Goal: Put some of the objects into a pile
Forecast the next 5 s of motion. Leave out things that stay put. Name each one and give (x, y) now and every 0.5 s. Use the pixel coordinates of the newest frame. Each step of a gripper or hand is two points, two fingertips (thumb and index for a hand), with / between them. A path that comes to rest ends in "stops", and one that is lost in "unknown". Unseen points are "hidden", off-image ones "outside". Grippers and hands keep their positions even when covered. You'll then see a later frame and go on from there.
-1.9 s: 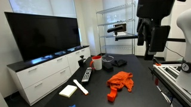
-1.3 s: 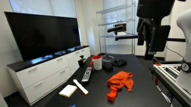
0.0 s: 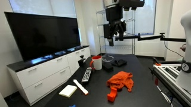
human hand: (182, 45)/(180, 48) (181, 44)/(179, 46) (180, 43)/(178, 44) (184, 43)/(182, 44) (183, 45)/(181, 46) (182, 45)/(180, 46) (183, 43)/(181, 45) (182, 43)/(181, 44) (183, 44)/(182, 45) stops
gripper: (121, 41)/(112, 46) (115, 46)/(104, 49) (113, 45)/(102, 47) (113, 48)/(103, 50) (112, 51)/(104, 55) (110, 56)/(102, 60) (109, 57)/(101, 61) (110, 60)/(102, 64) (111, 61)/(103, 65) (111, 63)/(104, 67) (111, 64)/(103, 68)

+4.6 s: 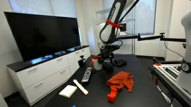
black rectangular block: (108, 67) (108, 67) (108, 67) (107, 68) (108, 68) (108, 69) (104, 69) (100, 68) (95, 69) (90, 70) (87, 71)
human hand: (184, 44)/(182, 45) (184, 44)/(183, 46) (184, 45)/(183, 46) (184, 45)/(183, 47) outside outside outside outside (179, 46)/(176, 48) (177, 48)/(174, 50) (176, 48)/(173, 50)
gripper: (111, 63)/(103, 67) (111, 65)/(103, 68) (110, 66)/(103, 69) (110, 67)/(104, 70) (108, 67)/(104, 69) (110, 68)/(106, 70) (113, 69)/(109, 72) (104, 69)/(101, 73) (96, 67)/(92, 70) (92, 70)/(87, 72) (88, 70)/(83, 73)

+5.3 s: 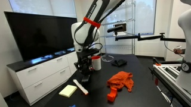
human hand: (177, 49)/(174, 51) (178, 49)/(175, 51) (178, 47)/(176, 49) (179, 45)/(177, 46) outside outside outside outside outside outside outside
gripper: (88, 71)/(83, 74) (88, 73)/(83, 76) (89, 72)/(82, 77) (90, 70)/(80, 75) (92, 67)/(83, 73) (93, 76)/(84, 86) (91, 84)/(81, 98) (85, 88)/(74, 103) (78, 97)/outside (73, 99)/outside (74, 100)/outside

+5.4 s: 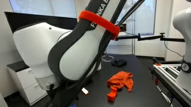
blue block: (72, 106) (72, 106) (72, 106) (72, 106) (73, 105) (73, 103) (74, 91) (80, 72) (86, 67) stops
human hand: outside outside outside outside outside outside (181, 46)/(178, 48) (179, 44)/(176, 45) (178, 44)/(175, 46) (177, 45)/(174, 47) (177, 46)/(174, 48)
gripper: (76, 99)/outside (77, 99)/outside (78, 99)/outside (79, 101)/outside (76, 106)/outside (76, 106)/outside (73, 88)/(68, 92) (82, 68)/(78, 71) (88, 66)/(84, 67) (89, 66)/(85, 68) (88, 68)/(84, 70)

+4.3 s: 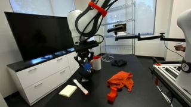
blue block: (87, 67) (87, 68) (86, 69) (86, 69) (86, 70) stops
gripper: (89, 66)/(85, 67) (89, 68)/(85, 69) (88, 67)/(84, 69) (88, 68)/(84, 70) (88, 69)/(84, 70) (88, 69)/(84, 71) (88, 69)/(85, 71) (89, 69)/(84, 71) (91, 66)/(80, 70) (87, 60)/(76, 63) (101, 68)/(91, 75)

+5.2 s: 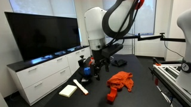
orange arch block: (112, 95) (112, 95) (112, 95) (112, 95) (112, 95) (112, 95) (106, 88) (92, 69) (86, 59) (83, 62) (82, 63)
human hand: outside outside outside outside outside outside outside (176, 43)/(174, 44) (173, 44)/(169, 45) (171, 47)/(168, 48) (172, 48)/(169, 49)
gripper: (107, 72)/(98, 80) (113, 77)/(108, 87) (114, 82)/(111, 93) (114, 86)/(111, 98) (114, 87)/(111, 100) (113, 89)/(110, 100) (111, 90)/(108, 98) (93, 66)/(86, 69) (89, 57)/(82, 59) (86, 61)/(79, 63) (85, 63)/(78, 66)

